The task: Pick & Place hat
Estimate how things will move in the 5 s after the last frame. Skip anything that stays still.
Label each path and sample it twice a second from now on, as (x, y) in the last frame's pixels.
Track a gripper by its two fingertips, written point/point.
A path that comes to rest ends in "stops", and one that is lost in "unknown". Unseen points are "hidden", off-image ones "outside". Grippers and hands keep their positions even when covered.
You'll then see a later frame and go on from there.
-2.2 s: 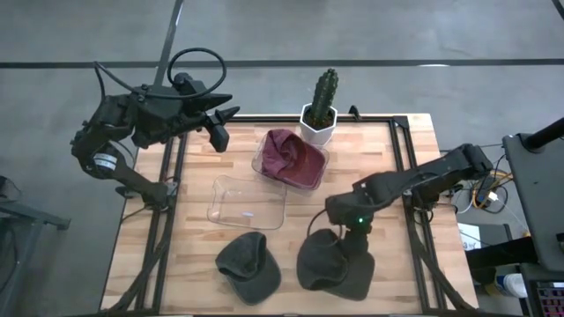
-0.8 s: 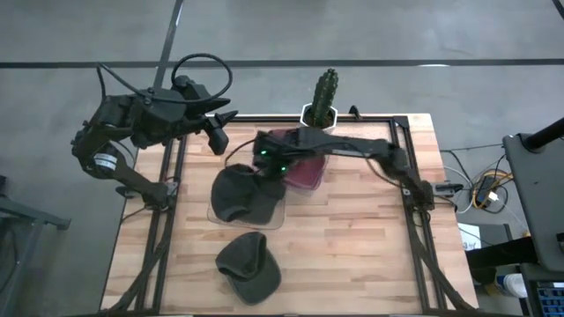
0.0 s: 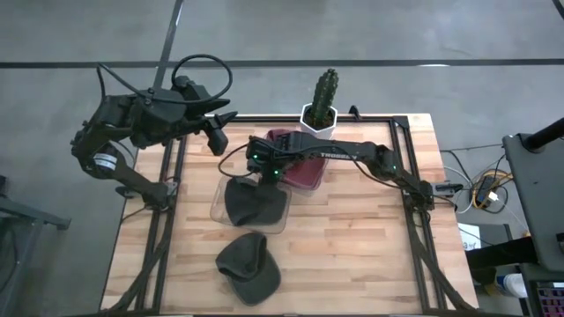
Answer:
dark gray cap: (249, 268) (249, 268) (249, 268) (249, 268) (249, 268) (249, 268) (249, 268) (249, 268) (253, 268) (263, 265) (267, 242)
robot's left gripper: (230, 102)/(237, 111) (230, 102)/(236, 112) (229, 127)/(233, 136) (228, 148)/(232, 157) (244, 205)/(249, 213) (236, 261)/(243, 262) (236, 284)/(243, 284) (227, 296)/(235, 296) (231, 292)/(240, 293) (243, 300)/(243, 300) (259, 250)/(259, 249)
robot's right gripper: (261, 189)/(262, 183) (261, 187)/(262, 179) (284, 211)/(284, 207) (289, 213)/(289, 213) (317, 211)/(317, 211) (336, 206)/(336, 206) (341, 206)/(341, 206) (340, 200)/(340, 200) stops

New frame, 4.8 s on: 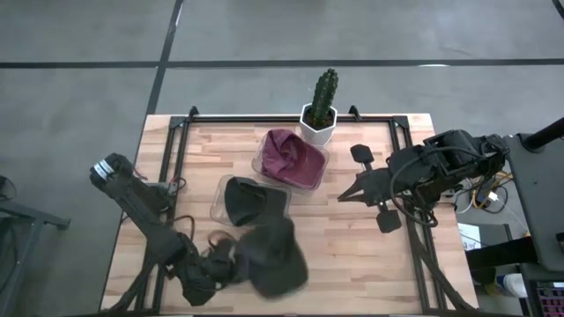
dark gray cap: (271, 257) (261, 220) (253, 190) (255, 195) (257, 200) (256, 201) (256, 201) (256, 201) (254, 203) stops
robot's left gripper: (256, 286)/(256, 286) (256, 220)/(257, 220) (247, 215)/(247, 215) (247, 219)/(252, 218) (259, 227)/(265, 225) (246, 194)/(254, 195) (233, 163)/(241, 167) (243, 167)/(248, 172) (241, 178)/(246, 181) (236, 184)/(237, 185) (230, 183)/(230, 183)
robot's right gripper: (339, 201)/(339, 201) (336, 200)/(336, 200) (335, 198)/(335, 198) (332, 191)/(332, 191) (331, 190)/(331, 190) (331, 190)/(331, 190) (327, 180)/(327, 180) (321, 169)/(321, 169) (319, 166)/(319, 166) (319, 163)/(319, 163) (315, 174)/(315, 174)

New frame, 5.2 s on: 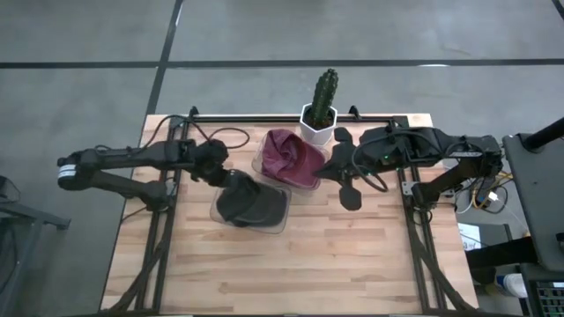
robot's left gripper: (236, 184)/(236, 184) (234, 181)/(237, 181) (229, 174)/(237, 177) (227, 148)/(228, 156) (212, 156)/(211, 167) (216, 163)/(213, 175) (222, 177)/(219, 188) stops
robot's right gripper: (313, 175)/(313, 175) (311, 175)/(311, 175) (311, 174)/(311, 174) (326, 169)/(326, 169) (346, 166)/(346, 166) (347, 180)/(347, 180) (346, 193)/(346, 193) (351, 189)/(351, 189) stops

